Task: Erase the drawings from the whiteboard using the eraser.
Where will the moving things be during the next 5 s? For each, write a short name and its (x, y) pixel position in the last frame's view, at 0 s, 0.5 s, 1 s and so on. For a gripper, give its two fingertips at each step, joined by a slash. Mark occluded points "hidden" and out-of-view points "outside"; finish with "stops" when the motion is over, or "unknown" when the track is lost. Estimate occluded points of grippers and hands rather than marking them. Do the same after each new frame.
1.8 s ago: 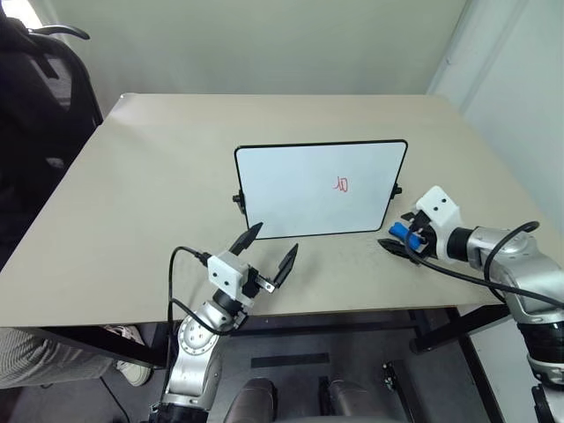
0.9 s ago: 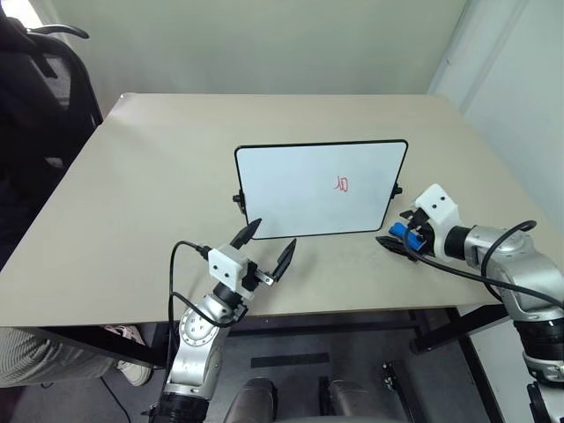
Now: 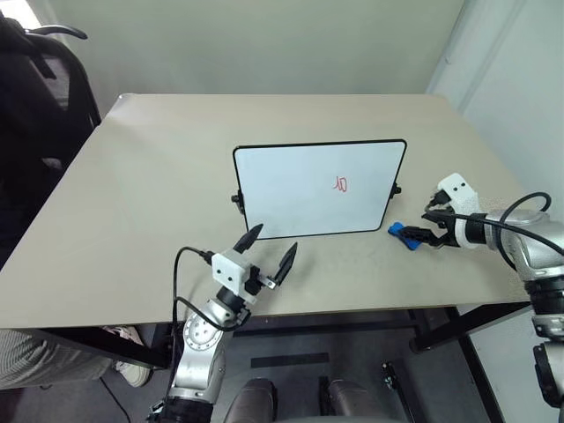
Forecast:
blue eraser: (405, 235) (405, 235) (405, 235) (405, 240) (377, 217) (344, 187) (346, 191) (336, 190) (335, 184) (338, 175) (336, 184)
right gripper: (397, 232)/(421, 216) (396, 239)/(414, 226) (398, 239)/(409, 231) (399, 243)/(407, 236) (372, 221)/(381, 214) (338, 192)/(348, 186) (340, 195)/(351, 191) (332, 195)/(342, 189) (331, 189)/(342, 182) (334, 181)/(344, 173) (332, 189)/(342, 182)

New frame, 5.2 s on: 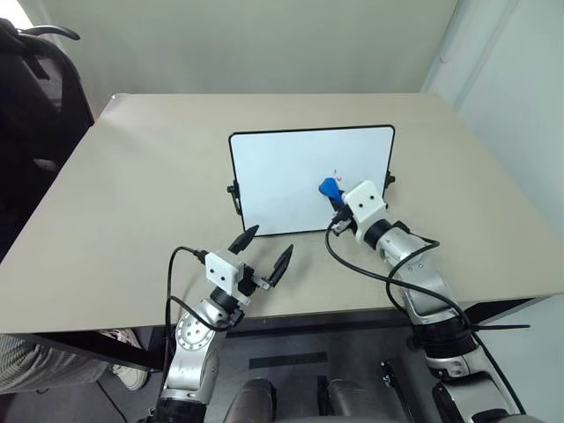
blue eraser: (334, 192) (347, 176) (346, 183) (341, 197) (344, 179) (341, 186) (335, 194) (346, 179) (346, 166) (336, 190) (334, 184)
right gripper: (330, 197)/(340, 190) (343, 182)/(353, 175) (342, 188)/(352, 182) (337, 201)/(348, 195) (339, 183)/(350, 177) (337, 191)/(347, 184) (330, 198)/(341, 191) (341, 183)/(352, 177) (342, 171)/(352, 164) (331, 196)/(342, 188) (330, 189)/(340, 182)

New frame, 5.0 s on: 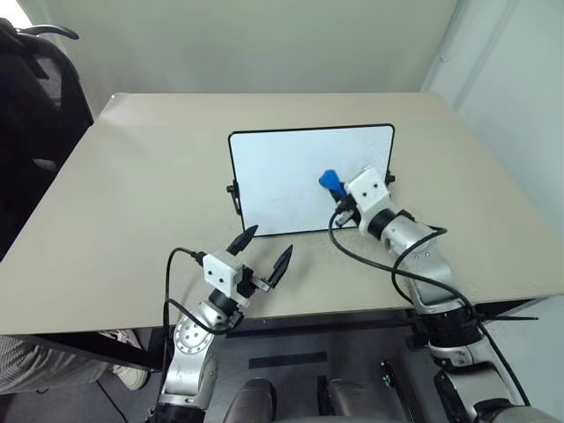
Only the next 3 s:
blue eraser: (334, 184) (349, 189) (327, 204) (339, 201) (338, 189) (346, 198) (402, 212)
black-framed whiteboard: (310, 180) (309, 178) (307, 178) (306, 177) (309, 178) (309, 177) (318, 190)
right gripper: (330, 189)/(340, 182) (344, 193)/(354, 186) (323, 209)/(333, 201) (334, 207)/(345, 199) (334, 195)/(345, 187) (342, 203)/(352, 196) (396, 219)/(408, 211)

